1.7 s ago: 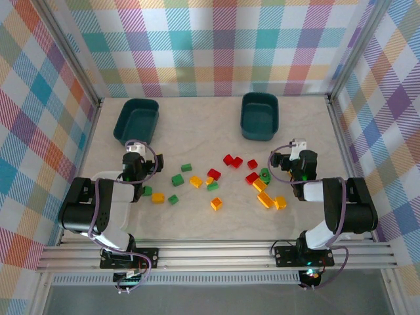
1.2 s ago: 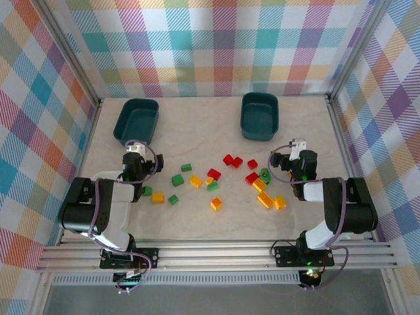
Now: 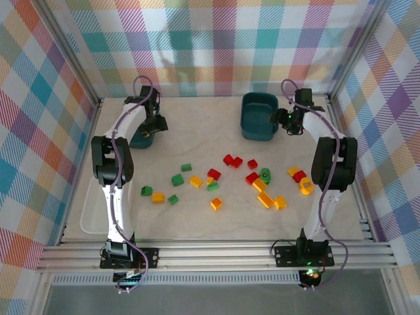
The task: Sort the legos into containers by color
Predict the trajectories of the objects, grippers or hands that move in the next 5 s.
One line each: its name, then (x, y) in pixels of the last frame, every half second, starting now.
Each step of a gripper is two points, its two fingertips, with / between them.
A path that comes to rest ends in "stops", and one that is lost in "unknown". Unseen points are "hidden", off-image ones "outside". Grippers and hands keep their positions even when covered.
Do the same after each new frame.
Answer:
dark teal bin: (136, 122) (139, 124) (165, 124) (192, 122) (199, 124) stops
dark teal bin: (259, 116) (257, 116) (250, 122) (245, 126) (246, 126) (245, 126) stops
white bin: (106, 202) (106, 202) (106, 202) (106, 202) (106, 202) (106, 202) (107, 202) (112, 204) (116, 205) (131, 178) (146, 150)
robot's left gripper: (149, 134)/(162, 131) (153, 135)/(161, 134) (174, 133)/(175, 133) (212, 134)/(215, 134) (193, 129)/(215, 125) (126, 189)/(147, 175) (129, 190)/(140, 182) (127, 186)/(130, 184) (125, 181)/(125, 181) (139, 133)/(140, 133) (167, 118)/(175, 117)
robot's right gripper: (273, 121)/(285, 127) (272, 128)/(277, 130) (269, 134)/(270, 134) (262, 139)/(264, 140) (262, 139)/(263, 139) (261, 139)/(261, 139) stops

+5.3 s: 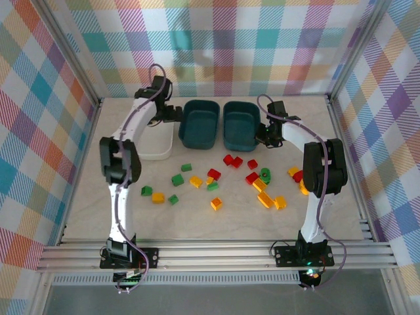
dark teal bin: (199, 124) (199, 124) (199, 124) (203, 124) (207, 124) (210, 125) (212, 125) stops
dark teal bin: (241, 126) (241, 126) (241, 126) (244, 127) (247, 126) (249, 125) stops
white bin: (155, 134) (155, 134) (155, 128) (163, 122) (170, 122) (172, 123) stops
square yellow brick: (280, 203) (280, 203) (280, 203) (280, 203) (280, 203) (280, 203) (280, 203) (280, 203) (280, 203) (280, 195) (280, 176)
robot's left gripper: (155, 121)/(176, 119) (125, 147)/(135, 142) (136, 145)/(139, 143) (149, 137)/(150, 136) (154, 138)/(155, 138) (153, 137)/(162, 137) (138, 150)/(158, 140) (156, 181)/(172, 168) (160, 179)/(177, 168) stops
robot's right gripper: (258, 140)/(259, 140) (258, 140)/(258, 141) (257, 140)/(258, 141) (259, 140)/(260, 140) (264, 138)/(265, 139) (263, 137)/(268, 139) (282, 137)/(294, 144) (276, 174)/(289, 180) (274, 201)/(287, 207) (279, 200)/(292, 206) (283, 195)/(289, 198)

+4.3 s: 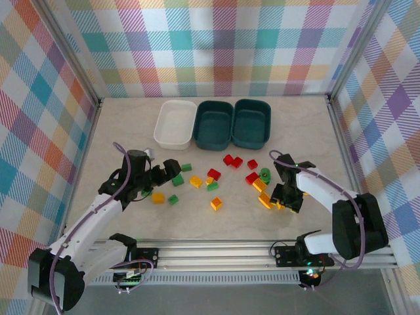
square yellow brick: (280, 203) (280, 184) (280, 165) (266, 150) (252, 136) (247, 130) stops
robot's left gripper: (161, 178)/(178, 168) (161, 177)/(178, 167) (164, 178)/(182, 167) (155, 177)/(171, 163) (156, 177)/(173, 163) (165, 175)/(183, 163) (185, 181)/(205, 173) (184, 183)/(203, 174) (184, 183)/(204, 175) (180, 181)/(199, 171) (169, 187)/(183, 172)
robot's right gripper: (277, 203)/(290, 209) (282, 197)/(290, 201) (278, 161)/(284, 163) (255, 125)/(260, 126) (244, 121)/(254, 123) (255, 138)/(270, 140) (259, 191)/(280, 193) (254, 198)/(275, 200) (258, 202)/(275, 202) (258, 191)/(273, 191) (245, 124)/(259, 125)

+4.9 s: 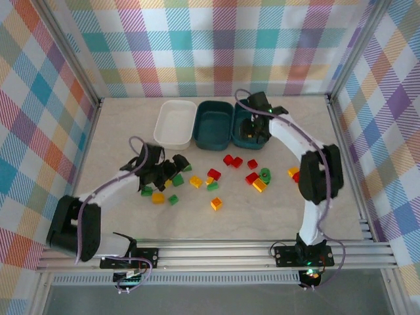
rounded green brick: (265, 175) (265, 175) (265, 175) (265, 176) (266, 175) (247, 151) (225, 131) (215, 131) stops
robot's left gripper: (171, 181)/(186, 166) (167, 181)/(181, 166) (180, 185)/(195, 171) (191, 177)/(207, 165) (188, 179)/(205, 166) (173, 176)/(189, 162) (157, 185)/(173, 168) (157, 189)/(173, 173) (176, 169)/(193, 164) (182, 166)/(194, 164) (183, 168)/(191, 167)
robot's right gripper: (246, 132)/(259, 132) (244, 120)/(260, 120) (255, 150)/(270, 150) (257, 171)/(272, 172) (262, 174)/(270, 174) (251, 147)/(260, 148) (217, 125)/(224, 125) (205, 118)/(218, 118) (235, 149)/(245, 149) (250, 161)/(260, 162) (249, 159)/(259, 160)

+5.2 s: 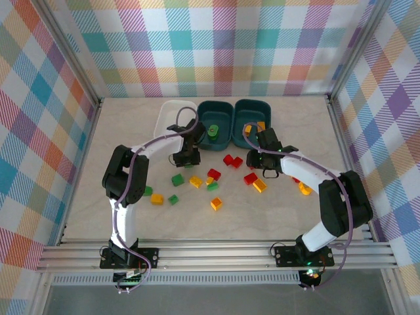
small green brick: (188, 164) (205, 141) (215, 136) (217, 140) stops
square green brick: (178, 180) (178, 180) (178, 180) (178, 180) (178, 180) hidden hidden hidden hidden (222, 127) (223, 127)
robot's left gripper: (184, 165)/(193, 164) (207, 118)/(215, 117) (208, 129)/(224, 129) (182, 156)/(202, 152) (171, 185)/(189, 180) (178, 179)/(187, 176) (177, 178)/(185, 176) (180, 166)/(189, 164) (207, 128)/(215, 127) (205, 127)/(224, 125) (206, 163)/(222, 169)
robot's right gripper: (251, 160)/(260, 161) (260, 165)/(269, 167) (261, 164)/(272, 166) (252, 168)/(264, 169) (245, 170)/(258, 171) (246, 169)/(259, 170) (247, 170)/(260, 171) (252, 169)/(264, 170) (266, 157)/(286, 166) (265, 159)/(286, 167) (264, 161)/(285, 170)

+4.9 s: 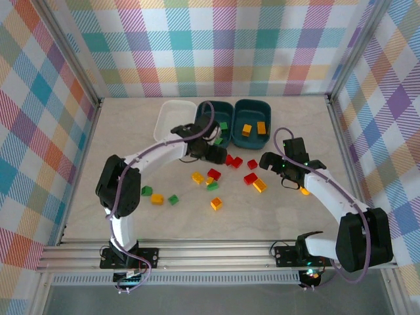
red brick: (214, 175) (214, 175) hidden hidden (175, 129) (178, 133) stops
robot's left gripper: (205, 154)/(222, 159) (208, 169)/(222, 177) (210, 170)/(218, 175) (192, 128)/(202, 128) (170, 127)/(180, 124) (166, 128)/(186, 120) (163, 163)/(181, 151) (161, 160)/(179, 149) (143, 169)/(158, 153) (141, 185)/(156, 167) (144, 188)/(158, 171)
robot's right gripper: (265, 162)/(285, 170) (263, 161)/(283, 170) (263, 162)/(283, 170) (261, 162)/(280, 170) (254, 156)/(273, 163) (239, 170)/(258, 169) (240, 179)/(256, 175) (242, 179)/(251, 176) (218, 155)/(227, 154) (180, 130)/(189, 129) (174, 130)/(186, 126)

